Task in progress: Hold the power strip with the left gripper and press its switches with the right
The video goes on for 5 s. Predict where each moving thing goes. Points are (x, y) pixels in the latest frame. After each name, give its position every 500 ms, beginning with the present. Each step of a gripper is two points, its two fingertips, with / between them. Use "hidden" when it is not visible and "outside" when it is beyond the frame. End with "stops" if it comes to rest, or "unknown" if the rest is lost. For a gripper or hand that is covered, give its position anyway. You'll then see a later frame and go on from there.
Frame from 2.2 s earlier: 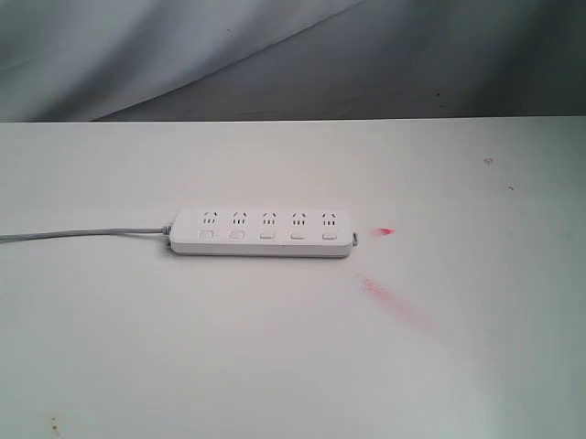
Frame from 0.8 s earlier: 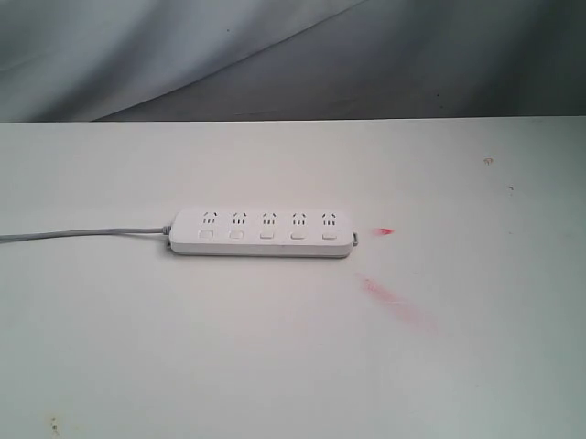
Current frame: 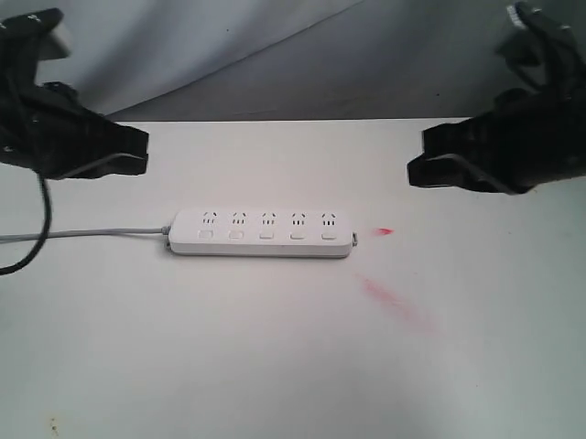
robot's left gripper: (152, 167)/(152, 167) (199, 206)/(199, 206) (203, 218)/(203, 218) (201, 216)/(201, 216) (199, 223)/(199, 223) stops
robot's right gripper: (409, 180)/(409, 180) (333, 200)/(333, 200) (332, 210)/(332, 210) (326, 217)/(326, 217) (323, 219)/(323, 219) (329, 223)/(329, 223) (330, 224)/(330, 224) (328, 235)/(328, 235) (328, 237)/(328, 237) (327, 244)/(327, 244) (323, 226)/(323, 226)

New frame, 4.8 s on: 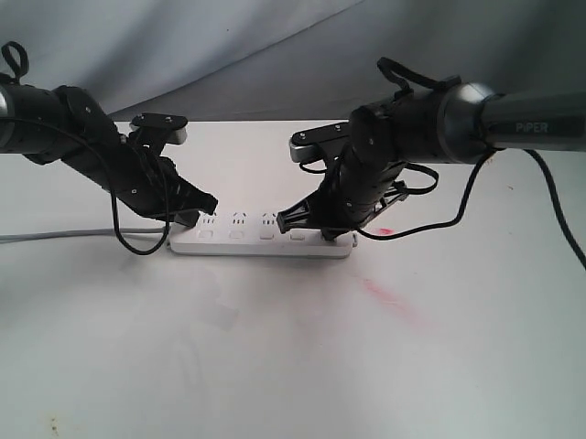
robot's right gripper: (325, 235)/(325, 235) (314, 219)/(314, 219) (303, 230)/(303, 230) (297, 234)/(297, 234) (291, 241)/(291, 241) (304, 246)/(304, 246) (300, 248)/(300, 248) (299, 261)/(299, 261) (300, 269)/(300, 269) (311, 216)/(311, 216) (302, 218)/(302, 218)

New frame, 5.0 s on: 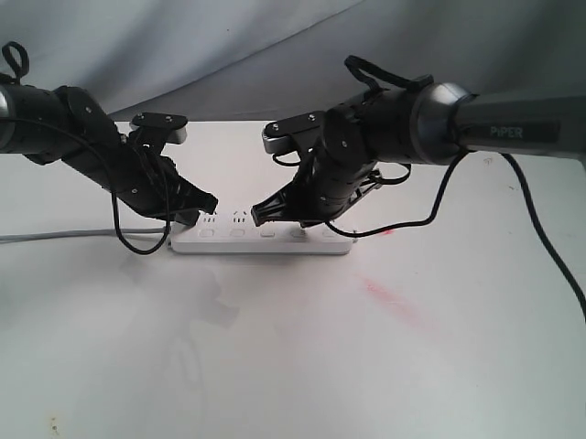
robot's right gripper: (302, 218)/(302, 218) (304, 230)/(304, 230) (297, 231)/(297, 231) (293, 236)/(293, 236) (281, 213)/(281, 213) (273, 215)/(273, 215) (269, 227)/(269, 227) (268, 227)/(268, 227) (261, 232)/(261, 232) (270, 231)/(270, 231) (271, 239)/(271, 239)

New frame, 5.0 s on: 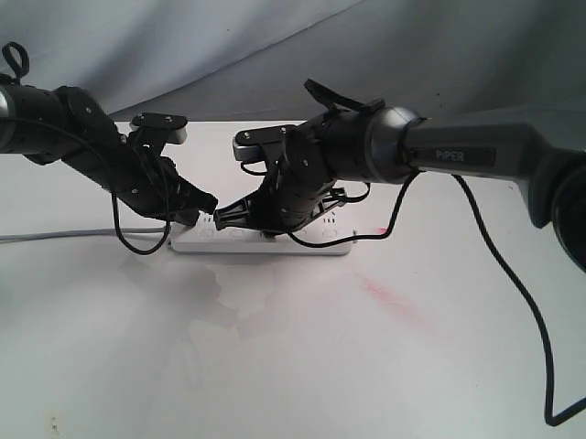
robot's left gripper: (199, 222)/(199, 222) (200, 222)/(200, 222) (181, 200)/(181, 200) (100, 179)/(100, 179) outside outside outside outside outside outside outside
robot's right gripper: (271, 239)/(271, 239) (280, 163)/(280, 163) (385, 247)/(385, 247) (551, 297)/(551, 297) outside outside stops

